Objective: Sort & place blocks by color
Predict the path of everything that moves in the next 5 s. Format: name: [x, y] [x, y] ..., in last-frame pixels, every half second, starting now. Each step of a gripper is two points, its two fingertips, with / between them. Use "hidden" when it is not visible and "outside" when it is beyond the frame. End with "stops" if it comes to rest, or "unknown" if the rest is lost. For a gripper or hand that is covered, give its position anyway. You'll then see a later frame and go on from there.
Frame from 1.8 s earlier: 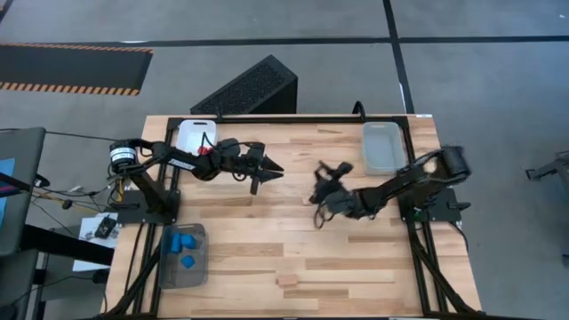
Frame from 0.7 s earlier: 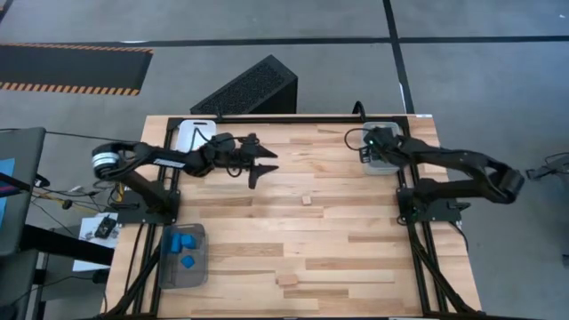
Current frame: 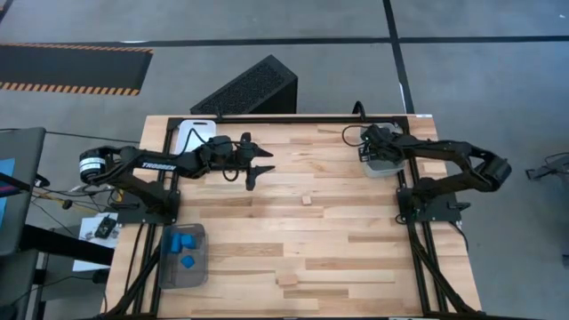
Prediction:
robot's left gripper: [273, 155]/[274, 166] [272, 157]/[274, 167] [274, 162]/[275, 173] [276, 170]/[277, 181] [276, 178]/[277, 189] [274, 184]/[276, 195] [268, 192]/[270, 203] stops
robot's right gripper: [375, 151]/[384, 150] [364, 145]/[376, 140] [325, 173]/[333, 164] [309, 195]/[314, 184] [306, 201]/[311, 190] [307, 208]/[311, 196] [307, 207]/[311, 192] [305, 204]/[307, 187] [303, 206]/[305, 191] [314, 193]/[315, 186] [352, 153]/[357, 149]

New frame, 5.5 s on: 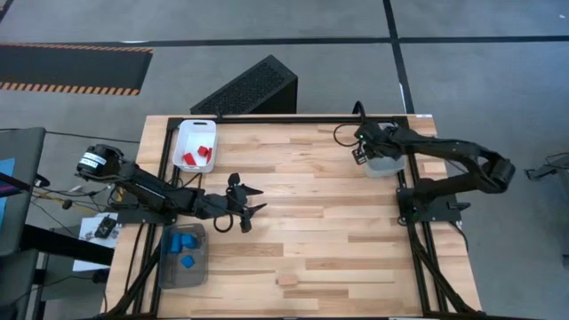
long wooden block: [287, 280] [287, 280] [287, 280] [287, 280] [287, 280] [287, 280] [285, 269] [279, 253] [279, 254] [280, 254] [280, 231]
robot's left gripper: [264, 193]/[267, 204] [264, 193]/[267, 204] [260, 191]/[264, 202] [262, 220]/[263, 233] [282, 257]/[282, 272] [291, 270]/[290, 291] [285, 271]/[284, 282] [276, 249]/[278, 255] [275, 250]/[276, 255] [276, 249]/[277, 255] [275, 229]/[278, 239]
robot's right gripper: [368, 148]/[375, 145] [370, 154]/[377, 151] [364, 146]/[376, 141] [341, 166]/[351, 156] [334, 212]/[341, 199] [327, 230]/[334, 216] [324, 233]/[332, 219] [305, 254]/[310, 242] [294, 262]/[296, 249] [282, 260]/[283, 248] [280, 239]/[282, 233]

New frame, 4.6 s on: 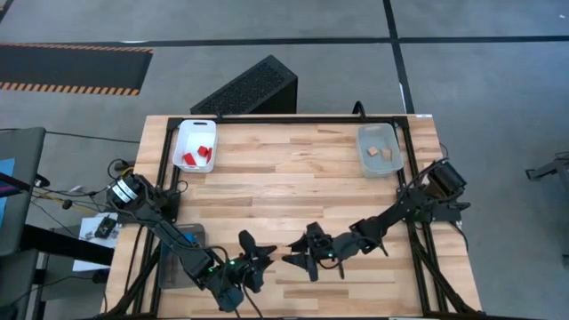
long wooden block: [280, 253] [280, 226] hidden hidden hidden [367, 146] [365, 148] hidden hidden [365, 148] [365, 148]
robot's left gripper: [276, 248]/[277, 254] [274, 220]/[276, 233] [268, 185]/[271, 204] [275, 176]/[274, 197] [273, 160]/[275, 180] [257, 146]/[262, 166] [254, 150]/[259, 169] [246, 151]/[251, 170] [234, 161]/[237, 179] [230, 174]/[230, 183] [220, 176]/[220, 180]
robot's right gripper: [282, 258]/[283, 248] [283, 229]/[285, 224] [303, 186]/[306, 181] [333, 172]/[337, 167] [373, 146]/[380, 143] [368, 147]/[374, 144] [367, 149]/[375, 145] [363, 140]/[375, 135] [332, 172]/[333, 161] [341, 187]/[340, 185] [349, 186]/[348, 185]

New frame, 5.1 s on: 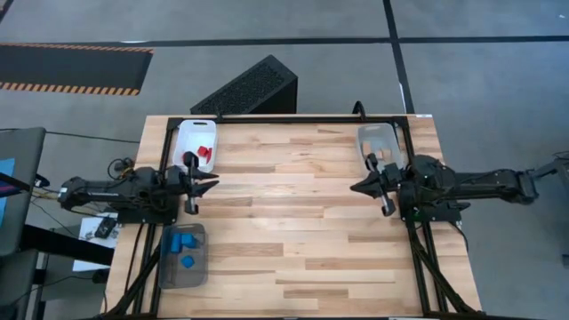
robot's left gripper: [219, 177]/[219, 180] [217, 179]/[217, 183] [220, 184]/[220, 187] [221, 186]/[221, 189] [222, 191]/[222, 191] stops
robot's right gripper: [350, 188]/[350, 187] [355, 193]/[355, 192] [360, 197]/[360, 196] stops

